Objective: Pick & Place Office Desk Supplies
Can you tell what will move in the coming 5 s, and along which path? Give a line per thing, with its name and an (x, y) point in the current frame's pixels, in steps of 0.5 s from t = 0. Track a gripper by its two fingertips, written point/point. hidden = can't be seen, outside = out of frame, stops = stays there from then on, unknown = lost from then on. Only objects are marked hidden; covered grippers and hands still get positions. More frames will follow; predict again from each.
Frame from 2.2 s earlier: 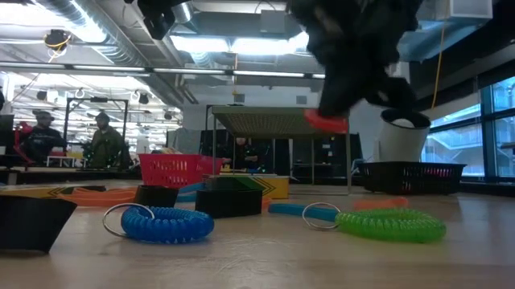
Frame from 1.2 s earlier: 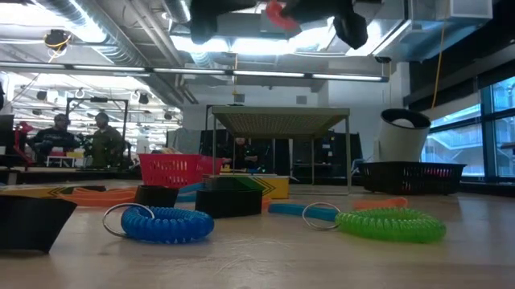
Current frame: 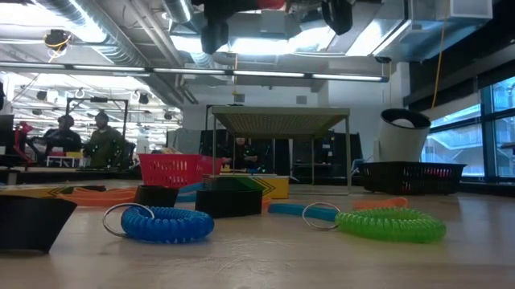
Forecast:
robot's left gripper: (274, 5)/outside outside outside outside outside outside outside outside (10, 126)/(6, 127) outside outside

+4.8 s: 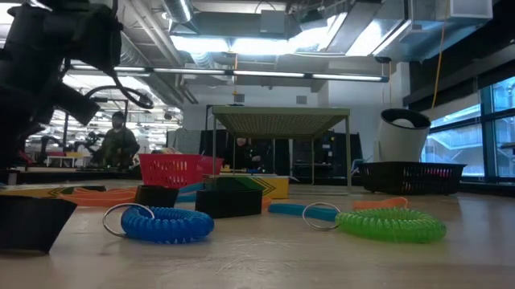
blue wristband: hidden hidden hidden hidden (5, 173) (13, 156) (36, 99) hidden hidden hidden hidden
robot's left gripper: outside outside outside outside outside (10, 157)/(10, 157) (59, 103)/(59, 103) outside outside outside outside

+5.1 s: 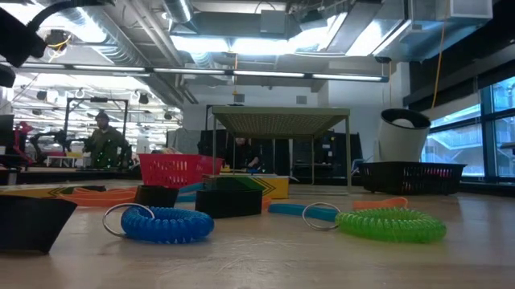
thin yellow crayon box: (43, 193) (43, 193) (43, 193) (43, 193) (43, 193) (43, 193) (43, 193) (43, 193) (43, 191) (49, 185) (68, 168)
robot's left gripper: outside outside outside (24, 106)/(8, 99) (18, 144)/outside (7, 168)/outside outside outside outside (27, 179)/(27, 179) (70, 142)/(70, 142)

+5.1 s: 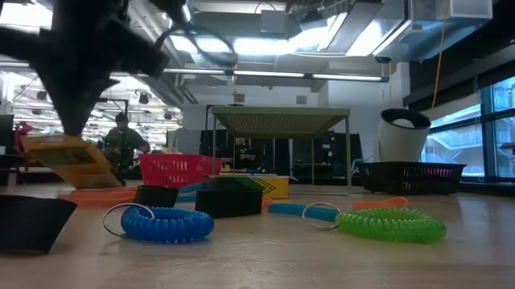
thin yellow crayon box: (72, 163) (98, 136) (91, 151) (77, 177) (71, 187) (71, 187) (71, 187) (71, 187) (71, 187) (71, 185) (80, 183)
robot's left gripper: (77, 132)/(77, 132) (103, 90)/(103, 90) (126, 79)/(126, 79) (140, 73)/(140, 73) (112, 86)/(112, 86) (75, 94)/(84, 96) (42, 131)/(60, 133) (30, 137)/(51, 139) (15, 166)/(39, 166) (12, 189)/(35, 188) (33, 189)/(45, 188)

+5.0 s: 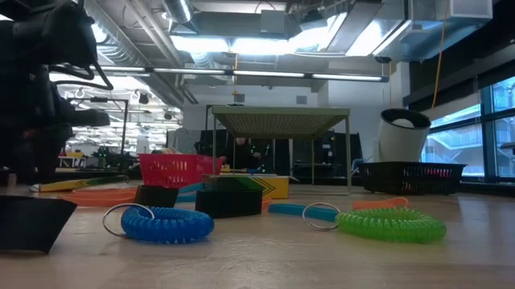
thin yellow crayon box: (80, 183) (90, 181) (120, 166) (129, 131) (158, 95) (173, 108) (185, 135) (188, 150) (180, 155) (172, 157) (172, 157)
orange wristband: (105, 192) (105, 192) (143, 188) (130, 180) (129, 188) stops
robot's left gripper: (33, 189)/(45, 188) (51, 194)/(51, 194) (98, 149)/(98, 149) (129, 90)/(129, 90) (153, 62)/(153, 62) (169, 79)/(169, 79) (178, 107)/(178, 107) (171, 131)/(171, 131) (165, 135)/(169, 135) (162, 130)/(173, 127) (178, 98)/(187, 89)

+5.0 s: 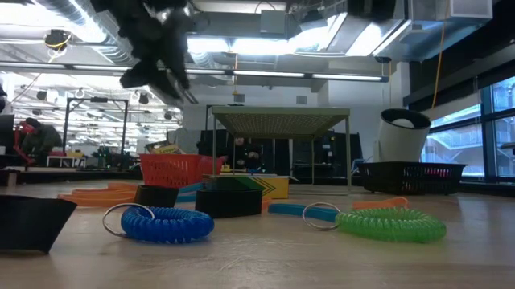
blue wristband: (191, 189) (191, 189) (191, 189) (191, 189) (191, 189) (190, 191) (189, 193) (185, 189) (149, 171) hidden hidden
robot's left gripper: (178, 98)/(187, 89) (193, 47)/(197, 35) (168, 99)/(170, 92) (176, 154)/(178, 154) (186, 171)/(189, 173) (194, 175)/(198, 179) (193, 196)/(196, 200) (185, 213)/(186, 215) (170, 196)/(170, 196) (172, 135)/(172, 135) (245, 10)/(245, 10)
robot's right gripper: outside outside/(312, 10) outside outside outside outside outside outside outside outside outside

